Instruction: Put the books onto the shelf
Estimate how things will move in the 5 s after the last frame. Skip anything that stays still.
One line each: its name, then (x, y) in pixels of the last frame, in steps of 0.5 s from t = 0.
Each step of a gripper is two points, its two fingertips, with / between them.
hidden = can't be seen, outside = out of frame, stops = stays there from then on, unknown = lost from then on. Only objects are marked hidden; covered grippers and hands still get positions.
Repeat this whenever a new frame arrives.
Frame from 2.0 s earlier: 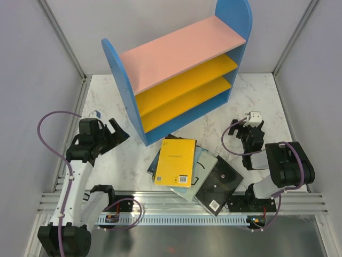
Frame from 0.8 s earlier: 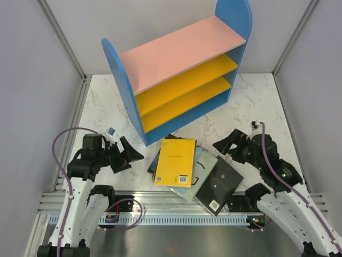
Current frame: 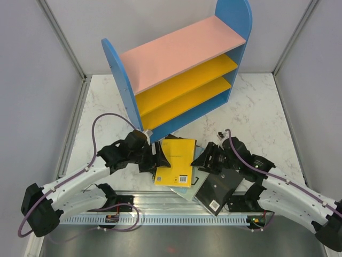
yellow book: (175, 163) (181, 161) (191, 158) (199, 148) (181, 93) (151, 69) (144, 64) (147, 68) stops
robot's left gripper: (156, 169)/(169, 165) (162, 169)/(175, 166) (169, 172)/(182, 169) (159, 167)/(173, 164) (141, 172)/(154, 169) (139, 172)/(152, 169) (138, 170)/(151, 167) (136, 167)/(150, 164) (134, 168)/(149, 165) (144, 169)/(161, 165) (148, 162)/(162, 155)
robot's right gripper: (191, 164)/(198, 168) (185, 168)/(191, 171) (190, 166)/(191, 166) (207, 160)/(208, 161) (197, 104)/(199, 104) (165, 70)/(166, 71) (152, 65)/(154, 66) (157, 56)/(171, 64) (185, 58)/(203, 64) (197, 130)/(212, 135) (188, 134)/(202, 139)

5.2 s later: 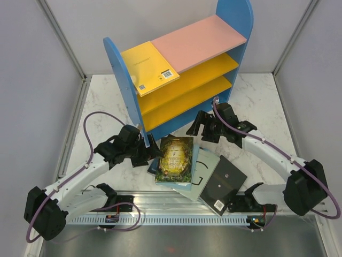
dark green illustrated book: (175, 160) (174, 160) (174, 160) (171, 160) (169, 158) (172, 154) (175, 161) (174, 168) (174, 167) (174, 167) (172, 160)
light blue book: (179, 166) (179, 166) (179, 166) (175, 165) (169, 162) (167, 160) stops
robot's left gripper: (149, 163)/(163, 157) (149, 163)/(162, 157) (148, 164)/(162, 159) (149, 165)/(163, 159) (149, 165)/(163, 159) (146, 154)/(158, 151) (146, 152)/(158, 152) (154, 156)/(162, 159) (161, 162)/(162, 164) (161, 165)/(161, 165) (158, 153)/(158, 153)
robot's right gripper: (188, 133)/(202, 138) (184, 133)/(194, 137) (183, 138)/(192, 142) (184, 139)/(187, 141) (185, 137)/(187, 138) (190, 134)/(191, 135) (195, 140)/(196, 140) (197, 147)/(197, 148) (197, 142)/(197, 143) (192, 136)/(192, 137) (198, 149)/(198, 155)

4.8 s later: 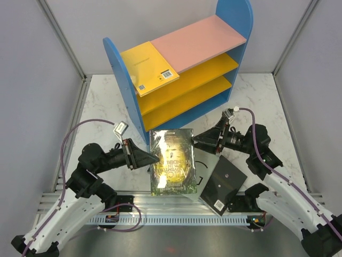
yellow book: (149, 69) (149, 69) (149, 69) (149, 69) (149, 69) (148, 67) (146, 64) (138, 55) (135, 52) stops
dark green illustrated book: (173, 162) (172, 156) (172, 155) (169, 155) (170, 153) (174, 135) (183, 104) (199, 86) (197, 46) (168, 37) (137, 43)
robot's left gripper: (159, 158)/(159, 158) (158, 152)/(158, 152) (160, 149)/(160, 149) (157, 147)/(158, 146) (158, 145)/(158, 145) (156, 139)/(157, 137) (139, 163)/(141, 159) (129, 169)/(132, 165) (133, 167)/(139, 163) (135, 164)/(142, 160) (135, 162)/(143, 159)
robot's right gripper: (194, 138)/(194, 145) (203, 152)/(200, 159) (192, 157)/(192, 164) (188, 159)/(192, 164) (184, 157)/(185, 163) (180, 151)/(180, 151) (194, 104)/(195, 105) (220, 80)/(220, 80) (219, 50)/(219, 51) (172, 32)/(172, 33) (148, 43)/(149, 45)

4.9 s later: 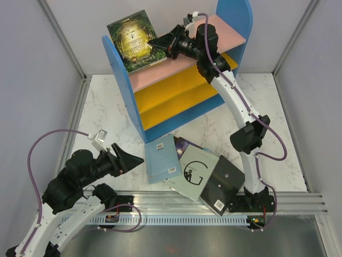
dark green illustrated book: (137, 42) (139, 50) stops
light blue book: (163, 158) (163, 158) (163, 158) (163, 158) (163, 158) (163, 158) (164, 157) (170, 147) (183, 120) (172, 107) (153, 101)
robot's left gripper: (135, 162)/(143, 159) (135, 160)/(143, 157) (135, 161)/(143, 158) (137, 170)/(150, 165) (145, 179)/(157, 172) (148, 178)/(159, 171) (151, 179)/(160, 172) (152, 175)/(160, 169) (144, 172)/(153, 167) (141, 174)/(150, 169) (137, 174)/(146, 169)
robot's right gripper: (149, 44)/(150, 45) (151, 35)/(157, 46) (176, 46)/(187, 55) (199, 107)/(209, 109) (184, 148)/(194, 154) (170, 159)/(181, 164) (168, 166)/(173, 168) (182, 164)/(182, 164) (198, 137)/(199, 137) (185, 119)/(186, 119) (163, 106)/(163, 106)

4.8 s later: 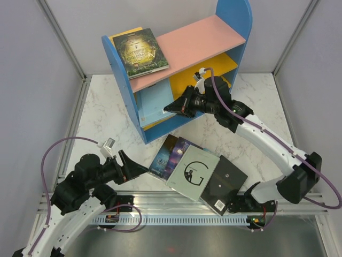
light blue book: (155, 102) (150, 99) (150, 99) (149, 98) (148, 94) stops
robot's left gripper: (139, 173)/(147, 169) (135, 175)/(144, 170) (135, 175)/(144, 170) (135, 175)/(144, 170) (135, 176)/(144, 171) (133, 177)/(143, 171) (134, 177)/(144, 171) (141, 176)/(151, 170) (152, 173)/(162, 167) (156, 176)/(165, 169) (156, 176)/(165, 170)
robot's right gripper: (167, 109)/(167, 109) (156, 104)/(162, 109) (160, 108)/(167, 114) (164, 105)/(164, 105) (161, 99)/(161, 100) (156, 90)/(160, 96) (164, 104)/(175, 115) (189, 125)/(203, 132) (211, 165)/(222, 176) (205, 159)/(210, 171) (203, 163)/(204, 166)

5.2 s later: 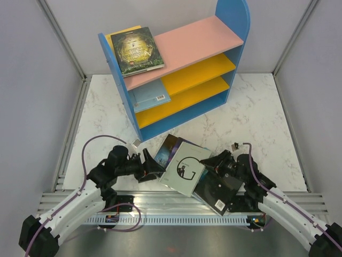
pale green book with G: (185, 169) (180, 162) (175, 156) (171, 151) (169, 150) (167, 150) (157, 143) (150, 142) (155, 144) (161, 146) (182, 133)
robot's left gripper: (156, 176)/(165, 170) (154, 169)/(163, 165) (150, 165)/(159, 161) (139, 159)/(150, 157) (153, 155)/(158, 155) (156, 156)/(157, 156) (150, 149)/(151, 148) (142, 150)/(143, 148) (140, 147)/(140, 145) (141, 158)/(141, 154) (133, 170)/(135, 161)
robot's right gripper: (200, 162)/(201, 164) (194, 153)/(195, 155) (190, 150)/(190, 152) (189, 145)/(189, 146) (188, 145)/(187, 146) (186, 138)/(183, 144) (164, 168)/(164, 174) (164, 159)/(165, 164) (157, 153)/(158, 155) (177, 153)/(177, 154) (197, 142)/(198, 143)

